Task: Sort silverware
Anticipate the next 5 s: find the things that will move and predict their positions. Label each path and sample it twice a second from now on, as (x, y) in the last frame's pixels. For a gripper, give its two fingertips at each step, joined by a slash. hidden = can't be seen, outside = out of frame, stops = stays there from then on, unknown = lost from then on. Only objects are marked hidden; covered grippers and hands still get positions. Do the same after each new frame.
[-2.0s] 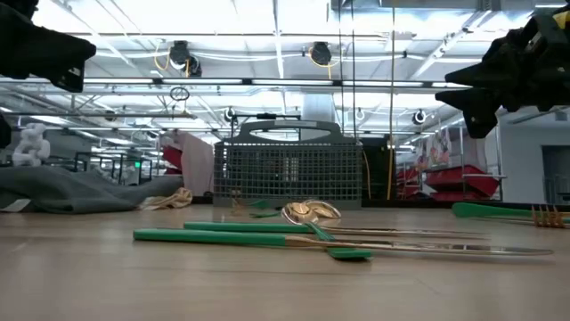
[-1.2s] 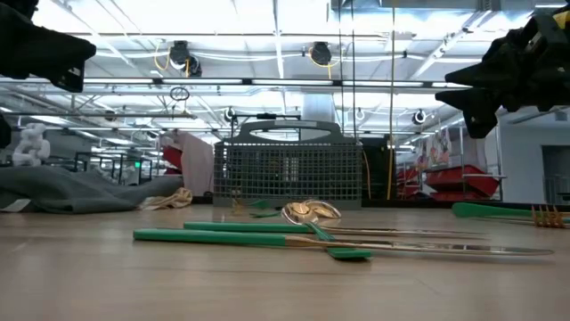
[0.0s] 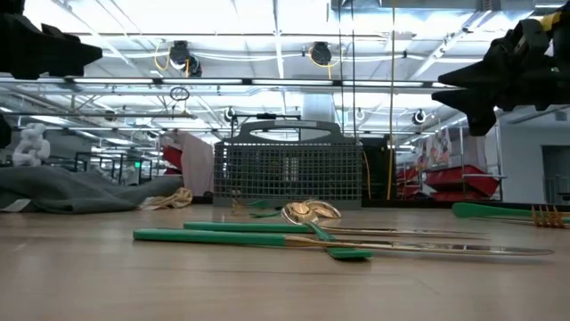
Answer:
green-handled gold fork: (518, 212) (518, 212) (518, 212) (518, 212) (518, 212) (518, 212) (517, 212) (516, 212) (451, 138) (399, 89) (381, 98)
robot's left gripper: (101, 51)/(96, 51) outside outside outside (111, 22)/(108, 18) (111, 25)/(108, 21) (111, 27)/(108, 23) (111, 29)/(107, 25) (111, 31)/(108, 27) (115, 39)/(113, 35) (116, 50)/(113, 47)
robot's right gripper: (436, 80)/(431, 94) (460, 50)/(450, 66) (477, 151)/(479, 158) (484, 170)/(491, 173) (476, 186)/(488, 186) (482, 208)/(491, 203) (486, 225)/(491, 220) (486, 221)/(486, 221) (410, 134)/(410, 134) (366, 83)/(366, 83) (349, 124)/(349, 124)

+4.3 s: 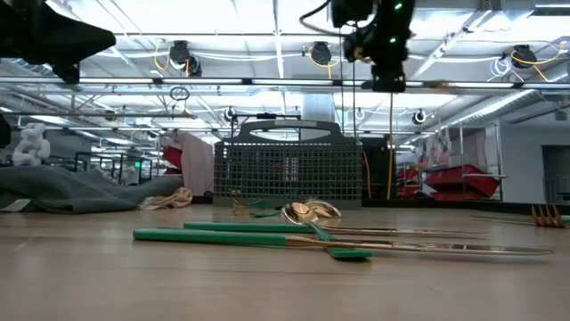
green-handled gold fork: (405, 86) (387, 95) (369, 104) (356, 114) (351, 118) (343, 111) (345, 107) (379, 125) (413, 167) (413, 189) (411, 198)
robot's left gripper: (115, 38)/(112, 35) (116, 46)/(114, 43) (116, 51)/(114, 48) (116, 51)/(114, 48) (116, 51)/(114, 48) (119, 42)/(117, 38) (131, 47)/(131, 43) (135, 49)/(135, 46) (135, 54)/(135, 51) (135, 58)/(135, 54) (135, 59)/(135, 56)
robot's right gripper: (379, 87)/(379, 87) (350, 117)/(350, 117) (344, 127)/(344, 127) (342, 130)/(335, 124) (337, 126)/(337, 125) (331, 122)/(331, 122) (306, 100)/(306, 100) (328, 102)/(328, 102) (392, 173)/(392, 173) (373, 192)/(373, 192) (377, 197)/(375, 196)

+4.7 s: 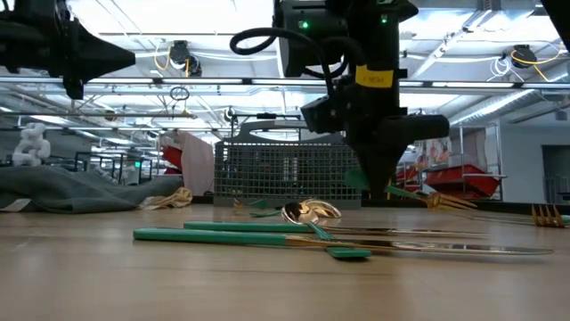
green-handled gold fork: (410, 193) (413, 201) (416, 208) (416, 211) (415, 211) (414, 211) (392, 180) (365, 142) (340, 120) (325, 159) (322, 163)
robot's left gripper: (135, 59)/(135, 56) (135, 59)/(135, 56) (135, 59)/(135, 56) (135, 62)/(135, 59) (135, 62)/(135, 59) (135, 62)/(135, 59) (135, 66)/(135, 63) (135, 67)/(135, 64) stops
robot's right gripper: (377, 196)/(375, 195) (379, 197)/(376, 197) (381, 202)/(374, 199) (436, 183)/(425, 181) (455, 199)/(446, 197) (451, 227)/(450, 227) (393, 106)/(393, 106) (368, 62)/(368, 62) (355, 91)/(355, 91) (347, 119)/(346, 119) (349, 115)/(340, 107)

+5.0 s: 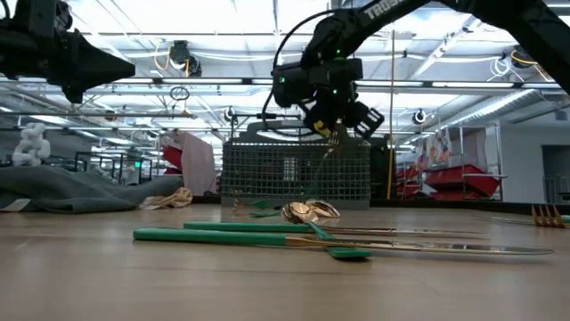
green-handled gold spoon: (321, 232) (321, 232) (321, 232) (321, 232) (321, 232) (323, 231) (327, 231) (314, 201) (302, 149) (281, 94) (261, 89)
green-handled gold knife: (343, 243) (343, 243) (343, 243) (343, 243) (343, 243) (332, 239) (317, 235) (297, 228) (294, 232) stops
green-handled gold knife: (336, 230) (336, 230) (336, 230) (336, 230) (336, 230) (333, 229) (329, 228) (316, 226) (303, 217) stops
green-handled gold spoon: (307, 211) (307, 211) (307, 211) (307, 211) (307, 211) (307, 211) (307, 211) (304, 209) (297, 209) stops
robot's right gripper: (349, 115)/(340, 107) (351, 71)/(351, 59) (450, 112)/(455, 108) (371, 131)/(380, 142) (309, 188)/(314, 195) (294, 200)/(297, 208) (295, 225)/(295, 226) (280, 158)/(280, 158) (298, 97)/(298, 97) (291, 54)/(291, 54) (270, 51)/(270, 51)

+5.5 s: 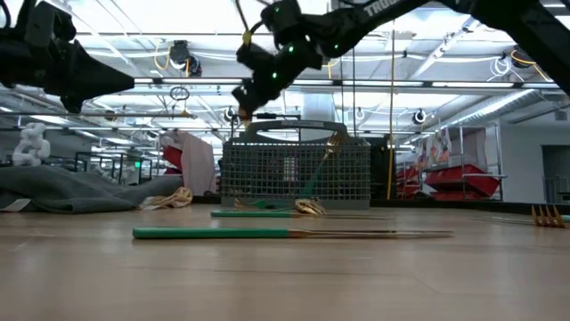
green-handled gold spoon: (239, 144) (238, 161) (239, 170) stops
robot's left gripper: (134, 83)/(134, 81) (134, 83)/(134, 81) (134, 85)/(134, 82) (133, 83)/(133, 80) (119, 98)/(117, 93) (68, 125)/(65, 119) outside outside outside outside outside
robot's right gripper: (243, 105)/(243, 105) (240, 110)/(244, 107) (263, 79)/(266, 76) (280, 142)/(282, 141) (258, 136)/(258, 137) (305, 153)/(301, 154) (309, 154)/(304, 154) (313, 151)/(306, 151) (331, 157)/(320, 157) (356, 180)/(340, 178) (356, 180)/(340, 178)

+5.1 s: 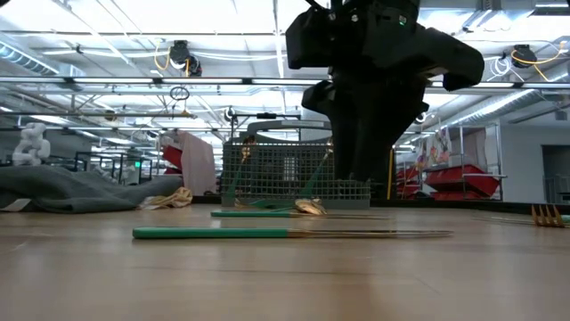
green-handled gold spoon: hidden hidden (1, 162) (89, 49) (191, 61) (199, 66) (196, 46) hidden (272, 9) (252, 57) (249, 101)
robot's left gripper: outside outside outside (140, 32)/(140, 32) (199, 48)/(199, 48) (201, 53)/(201, 53) (201, 21)/(201, 21) outside outside (253, 47)/(253, 47) (239, 89)/(239, 89)
robot's right gripper: (355, 180)/(340, 178) (360, 176)/(344, 175) (358, 175)/(342, 174) (381, 182)/(365, 180) (390, 185)/(377, 181) (393, 184)/(379, 181) (396, 184)/(381, 181) (390, 182)/(376, 179) (424, 181)/(405, 177) (423, 178)/(408, 173) (424, 178)/(411, 173)

